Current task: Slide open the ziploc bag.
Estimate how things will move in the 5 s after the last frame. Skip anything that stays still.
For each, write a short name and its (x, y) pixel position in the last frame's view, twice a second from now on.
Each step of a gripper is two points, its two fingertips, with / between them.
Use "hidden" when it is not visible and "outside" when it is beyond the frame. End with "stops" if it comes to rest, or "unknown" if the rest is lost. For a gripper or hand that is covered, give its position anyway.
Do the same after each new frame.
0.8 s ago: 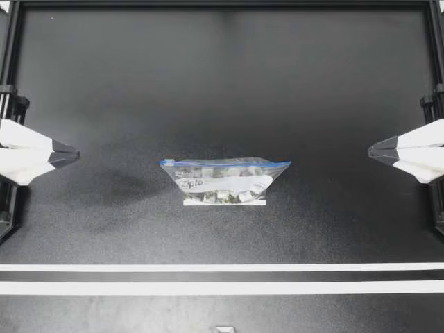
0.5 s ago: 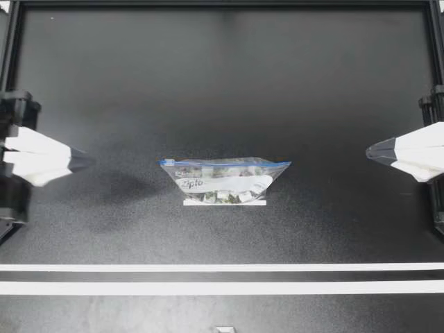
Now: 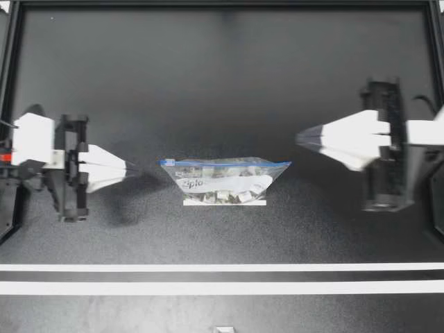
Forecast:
robot's left gripper: (132, 160)/(132, 161) (154, 146)/(156, 175) (168, 147)/(170, 169) (168, 155)/(168, 155) (168, 156)/(168, 156) (168, 156)/(168, 157) (167, 158)/(167, 158) (168, 160)/(168, 160) (167, 159)/(167, 160) (166, 148)/(168, 169) (160, 131)/(162, 165)
robot's right gripper: (309, 137)/(309, 137) (220, 156)/(220, 119) (179, 170)/(178, 131) (176, 179)/(175, 142) (179, 173)/(178, 153) (188, 167)/(188, 161) (229, 169)/(228, 164) (276, 170)/(276, 165) (296, 168)/(296, 163) (294, 177)/(292, 152) (280, 170)/(280, 139)

